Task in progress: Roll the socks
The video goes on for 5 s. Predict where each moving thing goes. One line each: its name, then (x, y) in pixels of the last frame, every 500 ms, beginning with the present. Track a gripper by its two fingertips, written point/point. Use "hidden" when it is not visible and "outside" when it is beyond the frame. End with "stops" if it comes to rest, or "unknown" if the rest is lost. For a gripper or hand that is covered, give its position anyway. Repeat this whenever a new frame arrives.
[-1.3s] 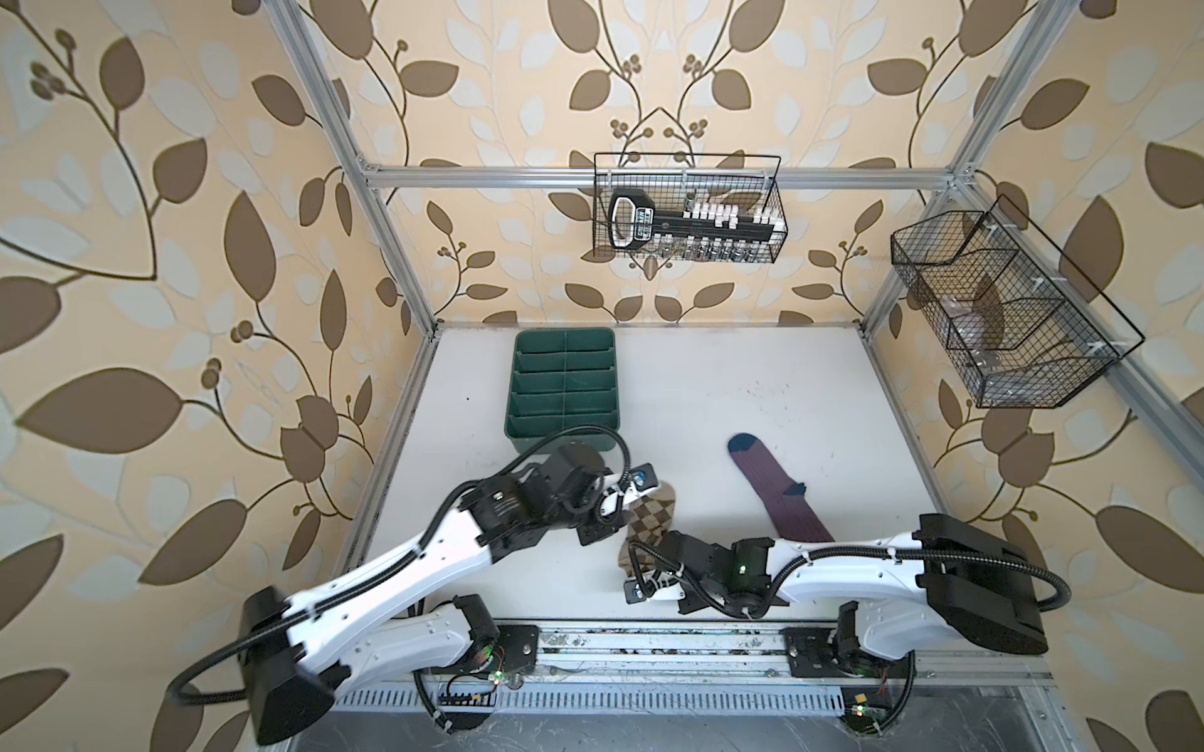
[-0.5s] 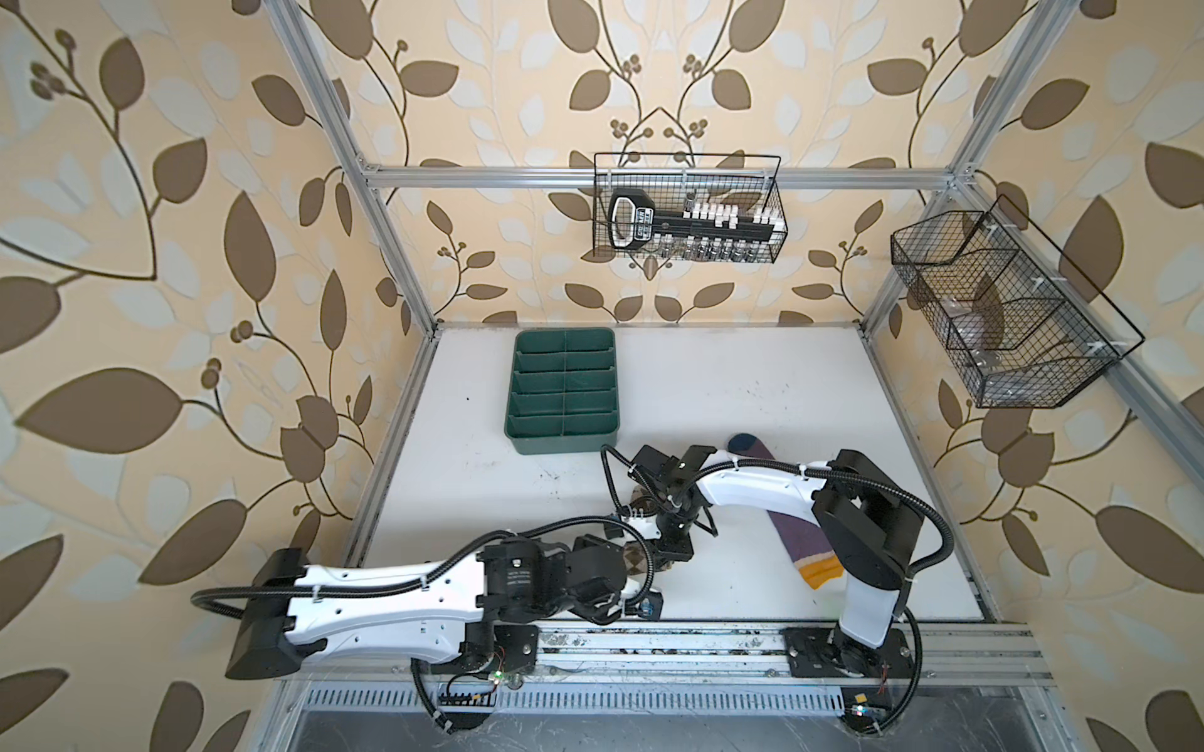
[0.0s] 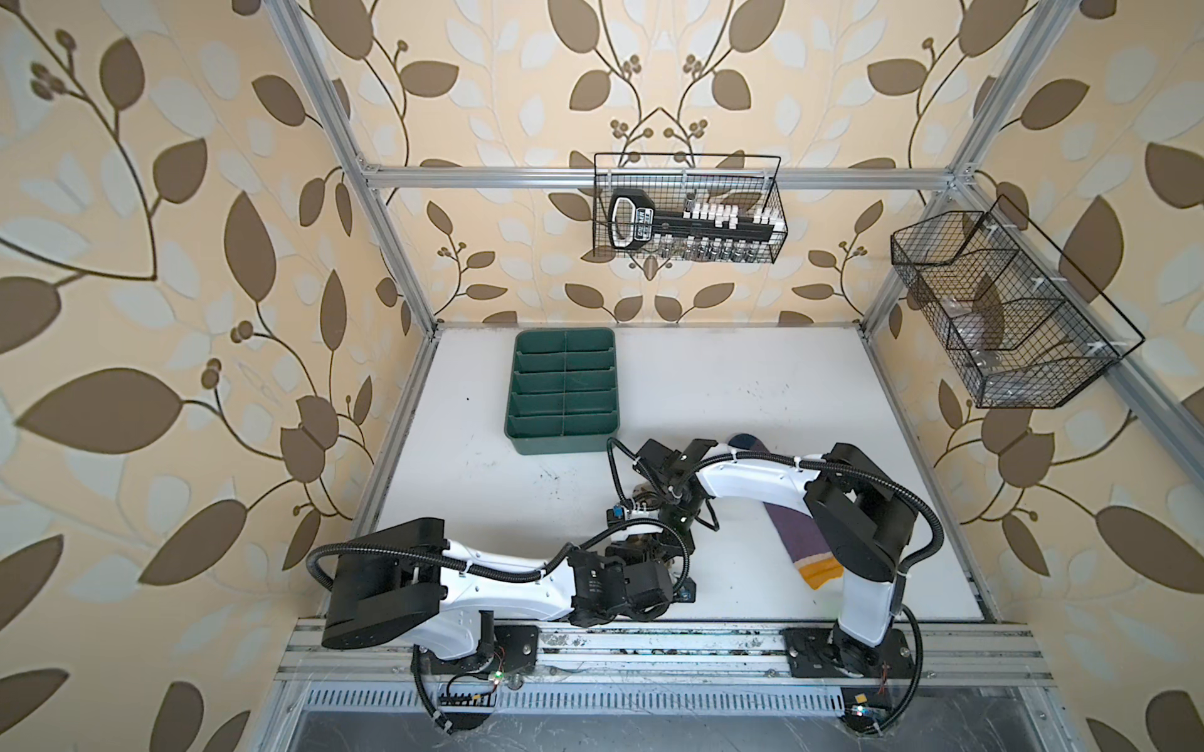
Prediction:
robot's left gripper: (640, 549)/(638, 581) (642, 552)/(642, 556) (641, 556)/(642, 560) (648, 552)/(650, 555) (650, 554)/(651, 556) (645, 548)/(648, 553) (613, 477)/(627, 500) (559, 465)/(583, 497) (632, 525)/(631, 565) (652, 539)/(650, 564) (658, 536)/(658, 544)
robot's right gripper: (654, 565)/(653, 560) (659, 558)/(658, 545) (718, 448)/(737, 431) (692, 533)/(696, 507) (668, 567)/(663, 543) (658, 546)/(658, 544) (662, 557)/(662, 554) (663, 553)/(663, 551) (663, 551)/(663, 548) (663, 551)/(663, 548) (679, 534)/(679, 522)

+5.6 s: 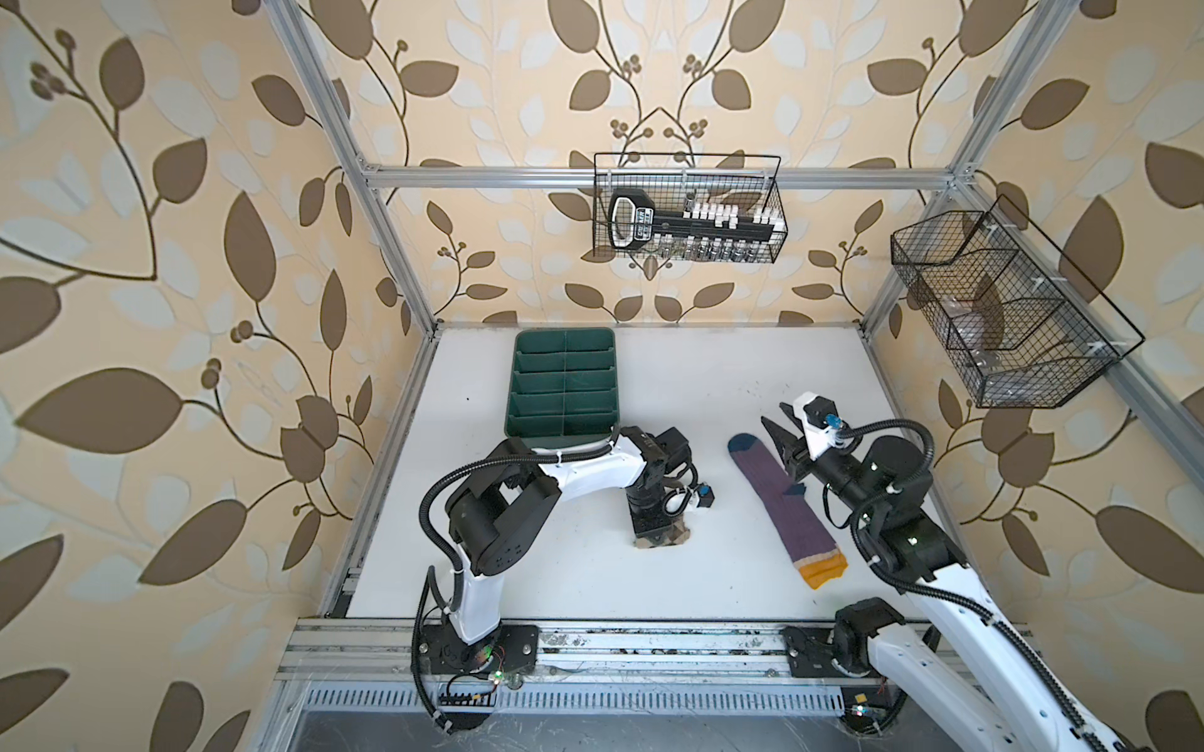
robot's left gripper: (658, 536)/(659, 542) (659, 536)/(662, 541) (658, 536)/(661, 540) (653, 532)/(656, 536) (650, 520)/(656, 537) (625, 462)/(643, 511) (552, 421)/(591, 469) (630, 504)/(633, 556) (648, 518)/(648, 552) (648, 520)/(648, 525) (656, 518)/(656, 522)
robot's right gripper: (761, 419)/(778, 406) (688, 539)/(689, 515) (673, 550)/(670, 529) (665, 535)/(664, 526) (666, 534)/(666, 528) (664, 536)/(664, 532) (660, 540)/(660, 538) (661, 530)/(661, 528) (663, 530)/(663, 529) (667, 518)/(667, 516) (720, 447)/(733, 426)

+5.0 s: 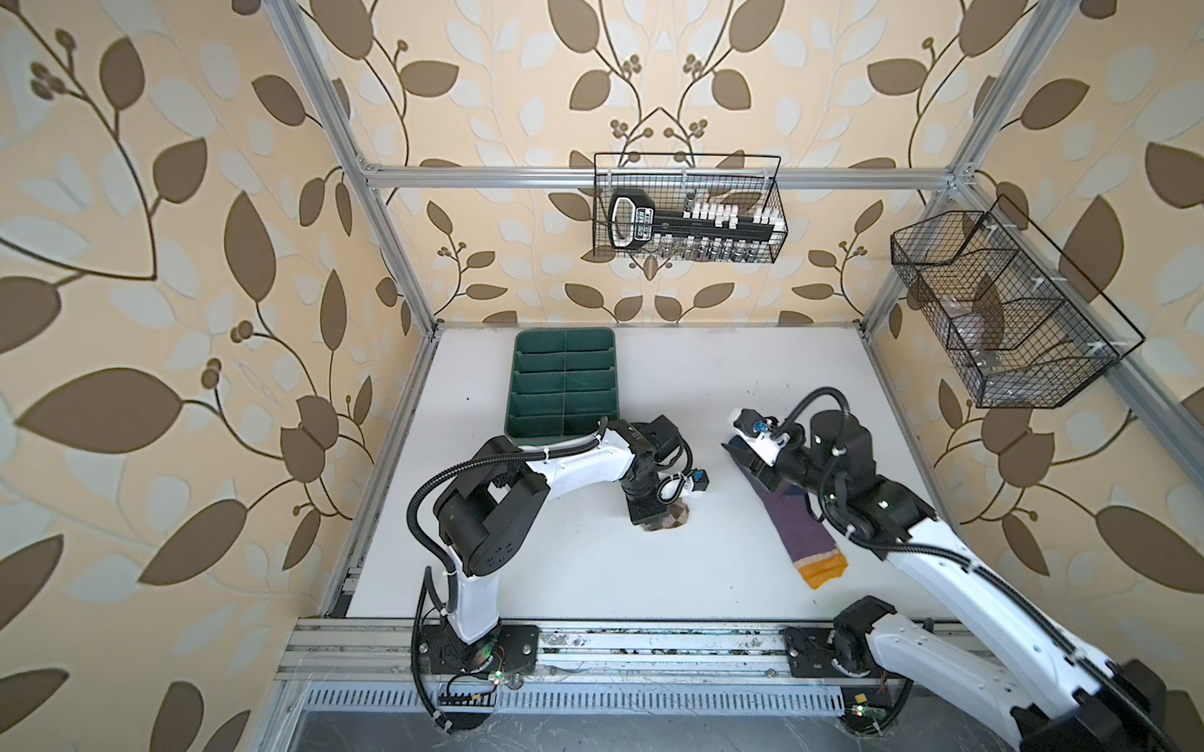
brown checkered sock: (664, 513) (662, 509) (657, 509) (653, 509) (651, 536) (649, 532) (640, 532) (651, 528) stops
robot's left gripper: (656, 518)/(656, 521) (655, 515)/(656, 518) (654, 515)/(656, 518) (631, 495)/(645, 520) (565, 435)/(591, 474) (603, 500)/(605, 549) (645, 533)/(636, 569) (650, 533)/(650, 540) (656, 535)/(656, 542) stops
robot's right gripper: (723, 446)/(737, 424) (685, 534)/(682, 507) (670, 519)/(668, 502) (665, 515)/(664, 512) (665, 545)/(665, 542) (655, 543)/(655, 540) (656, 542)/(655, 540) (665, 538)/(665, 534) (725, 452)/(737, 436) (693, 542)/(700, 510) (671, 558)/(673, 525)

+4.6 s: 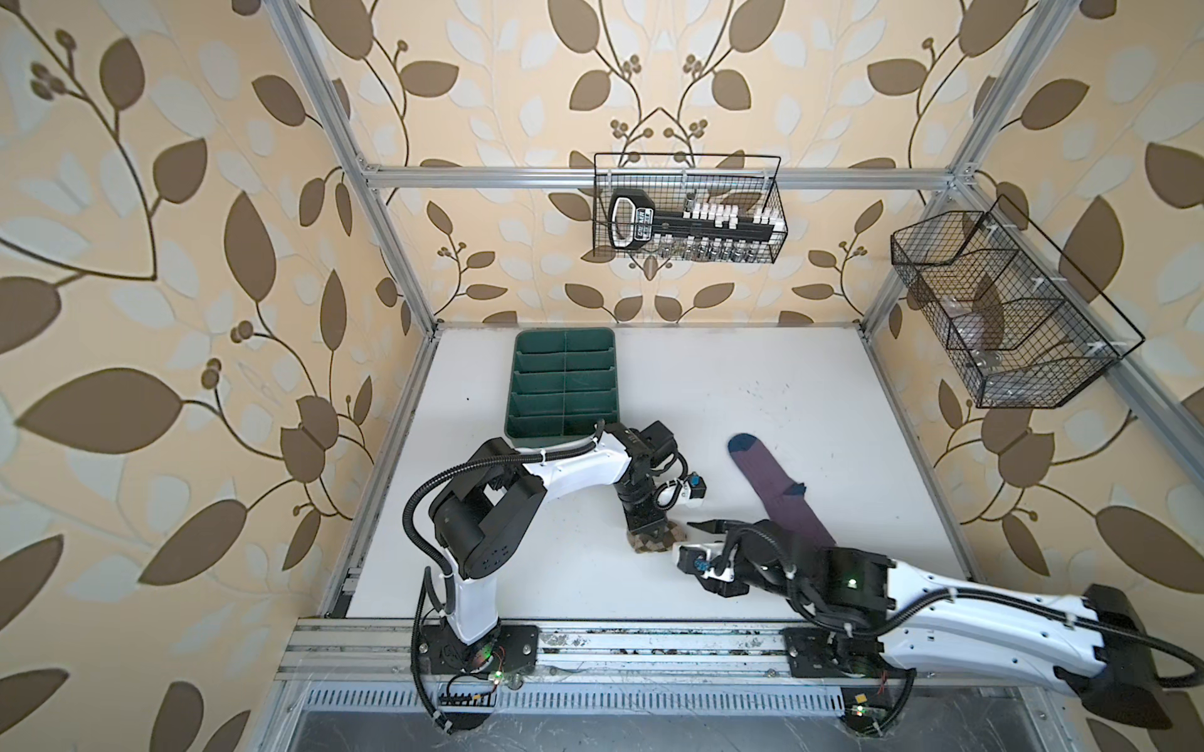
brown checkered sock: (657, 536) (652, 536) (647, 536) (648, 532) (655, 501) (651, 417) (586, 350) (575, 361) (581, 372) (593, 395) (596, 394)
green divided tray: (563, 389) (563, 389) (563, 389) (563, 389) (563, 389) (563, 389) (563, 389) (563, 390) (566, 395) (570, 426) (566, 435)
robot's left gripper: (657, 536)/(658, 542) (657, 544)/(658, 548) (648, 541)/(649, 546) (638, 512)/(649, 546) (593, 461)/(624, 507) (488, 451)/(546, 467) (489, 450)/(546, 463) (486, 451)/(539, 452) (485, 448)/(539, 449) stops
robot's right gripper: (686, 560)/(690, 525) (669, 556)/(670, 523) (657, 548)/(656, 533) (667, 545)/(666, 532) (688, 522)/(690, 510) (675, 422)/(680, 410) (602, 352)/(604, 342) (593, 364)/(594, 355) (603, 378)/(604, 369) (607, 422)/(608, 412) (616, 407)/(620, 398)

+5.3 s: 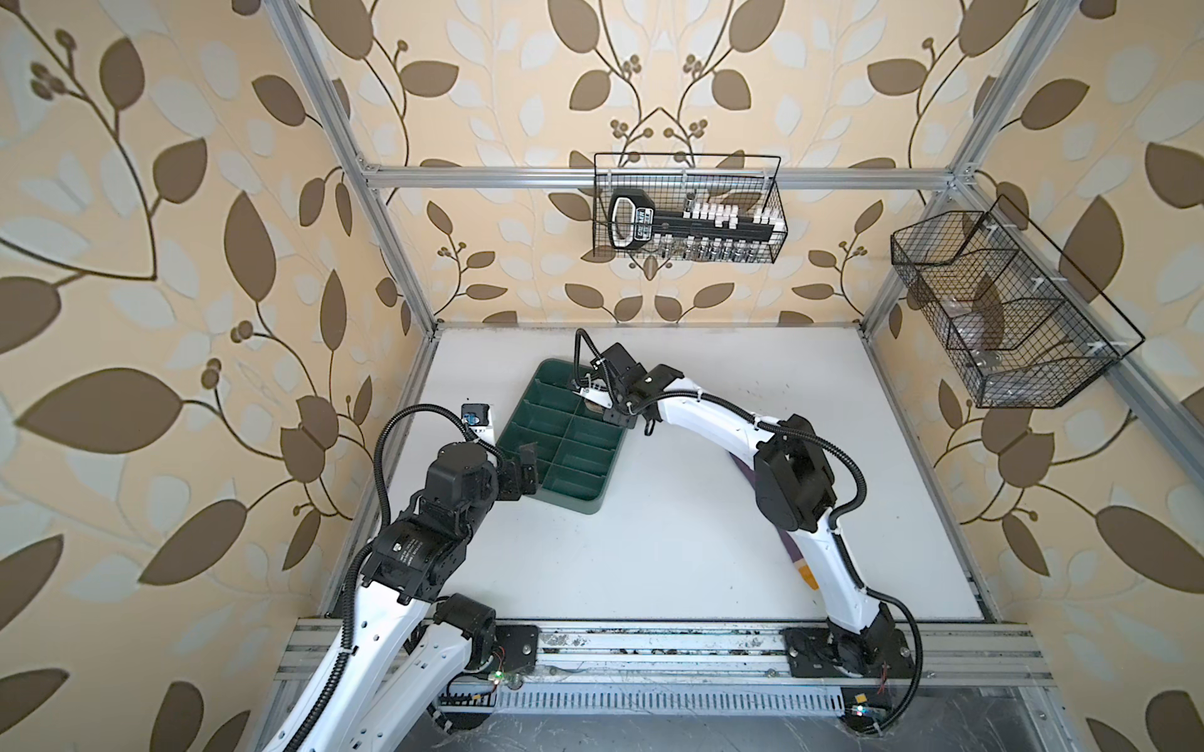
brown checkered sock: (596, 404) (601, 414) (619, 433) (622, 434) (623, 434) (623, 434) (623, 434) hidden hidden hidden hidden
green divided tray: (564, 434) (569, 438) (585, 453) (585, 453) (587, 455) (587, 455) (587, 455) (587, 455) (587, 455) (574, 439) (553, 423)
robot's left gripper: (478, 447)/(533, 447) (479, 448)/(533, 448) (480, 448)/(534, 448) (481, 448)/(535, 449) (481, 448)/(535, 449) (486, 448)/(540, 452) (527, 440)/(570, 436) (595, 453)/(639, 463) (621, 455)/(649, 464) (634, 451)/(635, 451) (594, 410)/(596, 410)
robot's right gripper: (615, 405)/(618, 395) (615, 418)/(616, 408) (628, 444)/(629, 435) (625, 446)/(625, 423) (623, 443)/(622, 415) (643, 389)/(654, 364) (733, 437)/(747, 419) (748, 464)/(778, 468) (745, 481)/(781, 491) (750, 485)/(784, 494) (749, 489)/(786, 499)

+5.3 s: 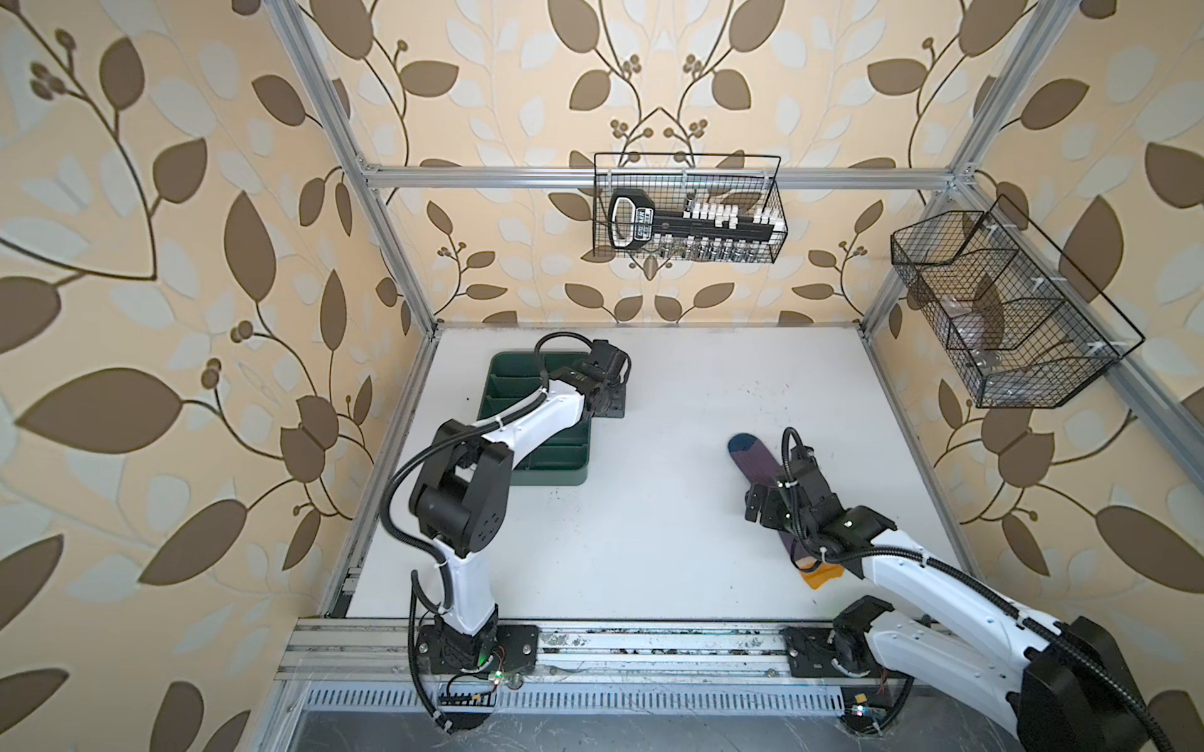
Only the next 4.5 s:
purple sock with orange cuff: (786, 509) (786, 508) (743, 505) (669, 515) (664, 515) (664, 515) (664, 515) (664, 515) (664, 514) (666, 496)
robot's left gripper: (590, 399)/(617, 400) (545, 374)/(596, 374) (514, 402)/(568, 400) (497, 417)/(552, 417) (522, 447)/(573, 450) (516, 457)/(568, 454) (514, 438)/(566, 432) stops
robot's right gripper: (749, 497)/(796, 507) (754, 499)/(800, 515) (715, 500)/(760, 511) (632, 510)/(676, 516) (658, 445)/(700, 436) (632, 444)/(664, 424) (624, 446)/(655, 423) (651, 423)/(685, 406) (623, 444)/(653, 418) (650, 436)/(685, 417)

